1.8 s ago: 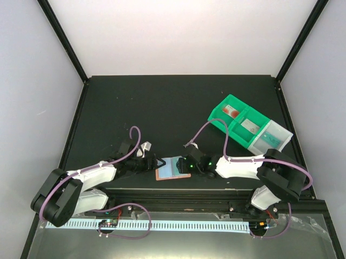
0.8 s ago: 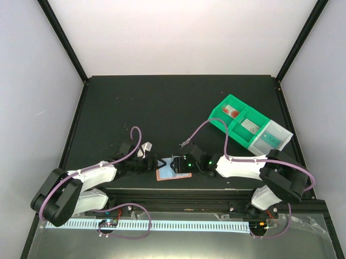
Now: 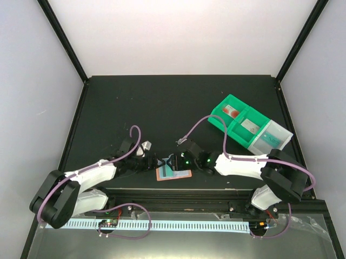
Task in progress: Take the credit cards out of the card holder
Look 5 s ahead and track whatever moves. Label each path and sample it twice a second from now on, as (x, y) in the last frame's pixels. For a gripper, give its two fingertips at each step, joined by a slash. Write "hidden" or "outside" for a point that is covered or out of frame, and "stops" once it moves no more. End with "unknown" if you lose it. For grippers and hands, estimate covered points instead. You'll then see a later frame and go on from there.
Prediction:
right gripper: (167, 161)/(167, 163) (175, 161)/(176, 164) (174, 159)/(175, 161) (170, 162)/(170, 164) (171, 165)/(171, 166) (173, 164)/(173, 166) (173, 164)/(173, 166) (174, 165)/(174, 167) stops

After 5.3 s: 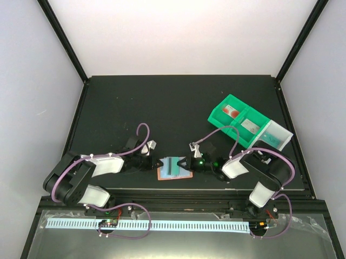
teal credit card: (174, 166) (176, 166) (179, 160) (184, 150) (178, 148) (173, 151) (170, 153) (170, 151) (170, 151) stops
left gripper: (163, 163)/(163, 165) (163, 163)/(163, 164) (164, 158)/(164, 160) (165, 151)/(165, 153) (168, 145)/(168, 151) (166, 146)/(167, 152) (165, 149)/(165, 153) (164, 152)/(164, 153) (165, 153)/(165, 155) (165, 156)/(165, 157) (166, 156)/(166, 158)
right gripper: (177, 163)/(177, 165) (179, 163)/(179, 165) (183, 157)/(183, 159) (187, 148)/(187, 150) (181, 147)/(181, 149) (176, 151)/(175, 153) (172, 154)/(171, 156) (173, 155)/(170, 159) (176, 153)/(172, 157) (175, 151)/(174, 153) (177, 156)/(177, 157)

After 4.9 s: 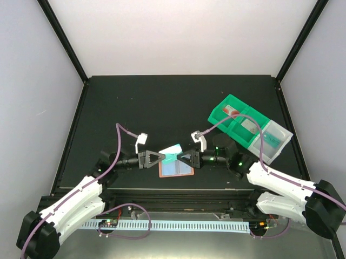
teal credit card: (171, 154) (175, 149) (199, 135) (235, 132) (271, 129) (270, 135) (270, 138) stops
left gripper: (165, 156)/(165, 158) (167, 156)/(167, 158) (168, 157)/(168, 159) (169, 160)/(168, 162) (169, 163)/(169, 165) (168, 163)/(168, 165) (167, 161)/(167, 163) (166, 158)/(166, 160) stops
right gripper: (177, 156)/(177, 158) (181, 153)/(181, 154) (203, 139)/(203, 141) (233, 136)/(233, 138) (264, 132)/(262, 134) (266, 136)/(264, 138) (265, 136)/(264, 138) (265, 134)/(264, 136) (266, 132)/(265, 135) (269, 129)/(266, 134) (270, 127)/(267, 132)

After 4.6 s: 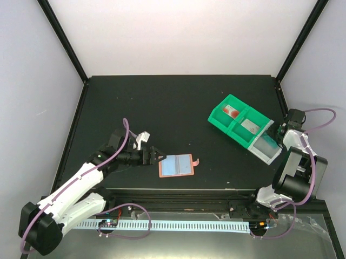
left gripper: (166, 156)/(166, 158) (166, 156)/(166, 158) (165, 158)/(165, 160) (165, 160)/(165, 162) (165, 163)/(165, 165) (165, 165)/(165, 167) stops
right gripper: (269, 128)/(267, 133) (270, 126)/(267, 131) (251, 133)/(249, 137) (226, 141)/(226, 146) (204, 151)/(204, 154) (183, 162)/(183, 164) (182, 160)/(182, 162) (182, 160)/(182, 163) (180, 161)/(180, 163) (177, 158)/(177, 160) (174, 158)/(174, 160)

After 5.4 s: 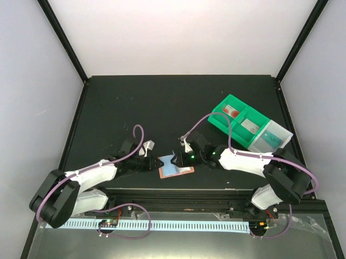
red and white credit card: hidden (172, 164) (173, 164) (173, 164) (174, 164) (175, 163) (180, 161) (187, 158) (184, 161) (181, 165) (178, 170)
left gripper: (164, 163)/(164, 165) (164, 161)/(164, 163) (166, 163)/(166, 165) (167, 163)/(167, 165) (167, 164)/(167, 166) (166, 165)/(166, 167) (166, 166)/(166, 168) (166, 164)/(166, 167) (167, 157)/(167, 159) (168, 158)/(168, 160) (170, 163)/(170, 164)
right gripper: (171, 160)/(171, 162) (170, 163)/(170, 164) (173, 162)/(173, 164) (175, 161)/(175, 163) (176, 161)/(176, 163) (178, 161)/(178, 163) (183, 159)/(183, 161) (190, 157)/(190, 158) (188, 159)/(188, 160) (185, 162)/(185, 164) (182, 166)/(182, 168)

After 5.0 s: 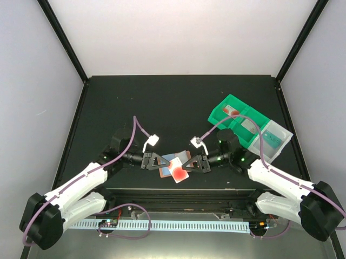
red and white credit card: (178, 170) (179, 160) (178, 149) (177, 144) (179, 142) (196, 131) (222, 113) (230, 109) stops
left gripper: (170, 163)/(170, 165) (171, 155)/(171, 157) (169, 146)/(169, 148) (167, 143)/(167, 144) (167, 143)/(167, 145) (166, 145)/(166, 147) (166, 151)/(166, 153) (167, 155)/(167, 157) (167, 156)/(167, 158) (167, 157)/(167, 160) (167, 160)/(167, 162)
right gripper: (182, 166)/(182, 168) (181, 159)/(181, 160) (181, 149)/(181, 151) (178, 151)/(178, 153) (182, 148)/(182, 150) (198, 137)/(197, 138) (223, 117)/(222, 119) (230, 110)/(230, 112) (230, 107)/(231, 109) (230, 104)/(232, 108) (232, 103)/(236, 108)

